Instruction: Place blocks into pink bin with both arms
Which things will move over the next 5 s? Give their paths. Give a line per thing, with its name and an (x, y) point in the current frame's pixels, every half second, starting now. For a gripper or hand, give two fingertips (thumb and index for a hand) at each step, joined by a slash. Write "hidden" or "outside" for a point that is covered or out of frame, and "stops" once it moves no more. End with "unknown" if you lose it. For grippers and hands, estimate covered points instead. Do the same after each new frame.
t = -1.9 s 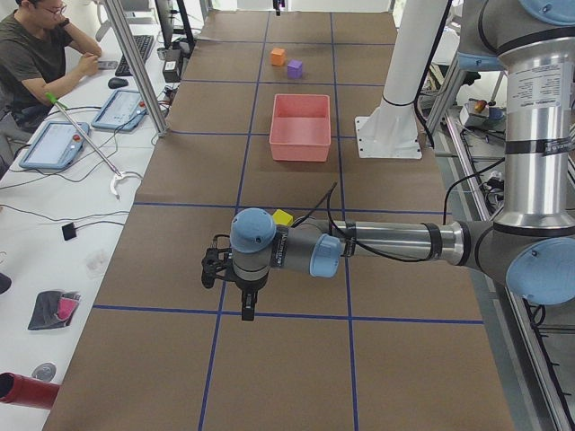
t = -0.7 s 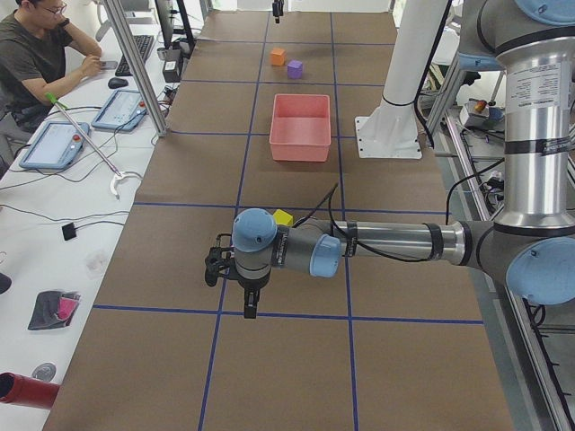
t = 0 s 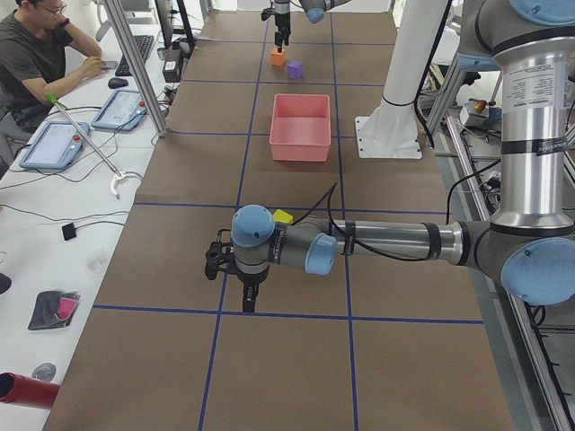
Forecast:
purple block: (295, 69) (295, 69) (295, 69) (295, 69) (295, 69) (295, 69) (289, 69) (284, 71) (279, 74) (283, 81) (293, 91)
robot's left gripper: (250, 306)/(255, 275) (249, 303)/(254, 272) (249, 302)/(253, 271) (249, 301)/(253, 271) (249, 301)/(253, 270) (250, 288)/(252, 259) (259, 246)/(262, 222) (263, 222)/(270, 201) (267, 222)/(277, 204) (270, 224)/(281, 206) (271, 226)/(281, 209)
robot's right gripper: (280, 53)/(287, 46) (289, 64)/(296, 57) (297, 63)/(304, 55) (292, 68)/(299, 60) (292, 70)/(299, 61) (293, 71)/(300, 64) (293, 69)/(297, 65) (279, 72)/(284, 67) (275, 73)/(281, 68) (279, 79)/(285, 75) (289, 88)/(296, 84)

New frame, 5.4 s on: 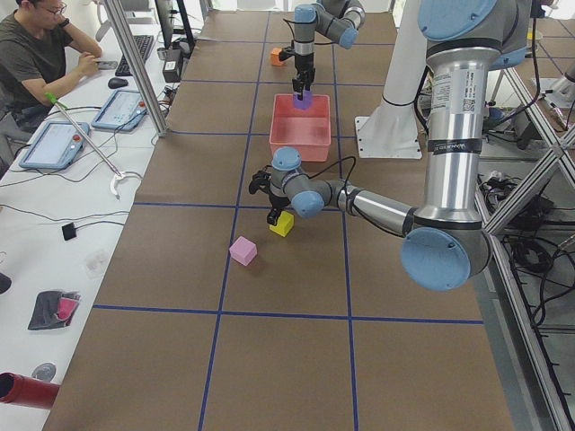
purple block: (302, 100) (308, 109) (313, 116) (315, 120) (315, 120) (315, 120) (315, 120) (315, 120) (315, 120) hidden hidden
yellow block: (281, 223) (282, 196) (284, 151) (286, 118) (292, 123) (297, 128) (297, 132) (293, 136) stops
robot's left gripper: (273, 225)/(280, 212) (274, 201)/(280, 189) (273, 140)/(276, 129) (281, 119)/(282, 109) (290, 124)/(291, 115) (293, 131)/(294, 124) (293, 132)/(294, 124) (287, 128)/(289, 113) (280, 120)/(282, 104) (270, 114)/(272, 98) (245, 140)/(252, 123)
robot's right gripper: (301, 101)/(307, 96) (308, 111)/(313, 105) (310, 116)/(317, 109) (299, 102)/(309, 94) (275, 75)/(285, 68) (266, 60)/(273, 50) (272, 51)/(278, 41) (274, 55)/(280, 45) (275, 57)/(281, 48) (277, 57)/(282, 49) (271, 59)/(276, 54)

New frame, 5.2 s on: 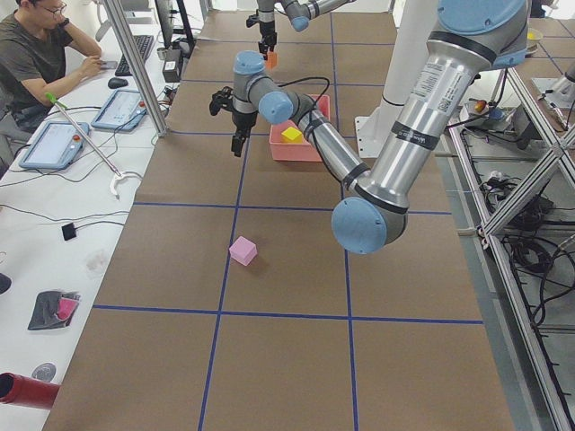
orange block: (269, 59) (275, 76) (282, 91) (290, 105) (298, 118) stops
robot's left gripper: (237, 158)/(246, 140) (215, 202)/(230, 183) (204, 221)/(220, 202) (202, 225)/(218, 206) (203, 241)/(220, 222) (218, 252)/(234, 232) (233, 246)/(247, 227) (233, 243)/(249, 224) (233, 245)/(249, 227) (234, 255)/(250, 236) (235, 260)/(250, 240)
robot's right gripper: (266, 61)/(272, 56) (267, 73)/(274, 68) (287, 100)/(294, 95) (297, 113)/(303, 106) (296, 116)/(303, 108) (281, 101)/(291, 92) (273, 91)/(283, 82) (273, 90)/(282, 81) (273, 89)/(283, 80) (273, 86)/(282, 76) (272, 85)/(281, 75)

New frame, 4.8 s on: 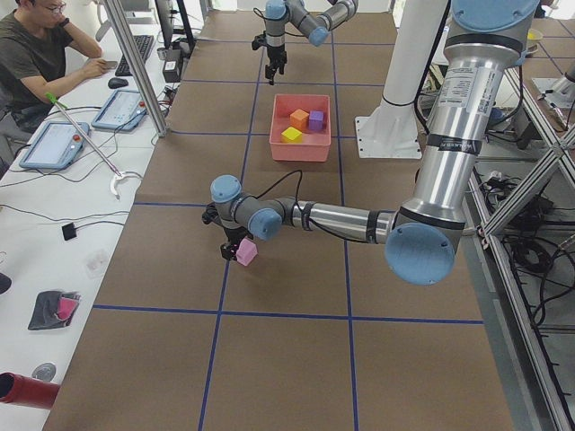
pink block: (244, 251) (244, 249) (243, 247) (248, 227) (266, 165) (290, 126) (314, 128) (314, 131) (313, 135) (312, 137) (311, 140)
hand on the left: (58, 22)/(61, 16) (57, 16)/(59, 11) (55, 11)/(57, 5) (55, 7)/(57, 1) (60, 8)/(59, 2) (64, 8)/(61, 2) (62, 9)/(59, 3) (51, 9)/(49, 3) (46, 9)/(43, 3) (48, 10)/(46, 3) (50, 11)/(49, 3)
hand on the right: (102, 60)/(109, 66) (101, 60)/(109, 66) (101, 61)/(109, 66) (107, 56)/(116, 60) (131, 37)/(141, 37) (144, 26)/(154, 24) (134, 34)/(142, 32) (113, 56)/(121, 53) (102, 71)/(109, 68) (107, 75)/(114, 74) (111, 79)/(118, 81)
robot's left gripper: (235, 259)/(250, 239) (234, 260)/(250, 241) (236, 258)/(248, 241) (238, 238)/(246, 226) (252, 166)/(255, 154) (292, 123)/(292, 112) (315, 130)/(316, 121) (315, 136)/(315, 128) (312, 139)/(313, 131) (310, 142)/(311, 133) (306, 133)/(308, 118)
robot's right gripper: (273, 85)/(282, 75) (271, 84)/(281, 74) (269, 80)/(278, 70) (267, 76)/(276, 66) (266, 70)/(273, 59) (266, 65)/(272, 55) stops

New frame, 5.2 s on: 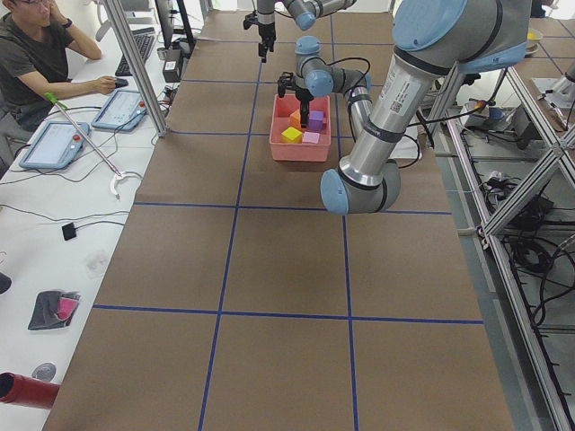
robot's left gripper: (302, 127)/(304, 112) (275, 138)/(280, 122) (241, 195)/(252, 175) (222, 255)/(235, 227) (230, 278)/(240, 249) (235, 292)/(242, 262) (237, 294)/(243, 263) (239, 296)/(244, 266) (236, 294)/(242, 263) stops
robot's right gripper: (265, 62)/(272, 52) (261, 43)/(268, 35) (270, 19)/(273, 11) (276, 10)/(278, 3) (277, 11)/(279, 3) (277, 14)/(280, 6) stops

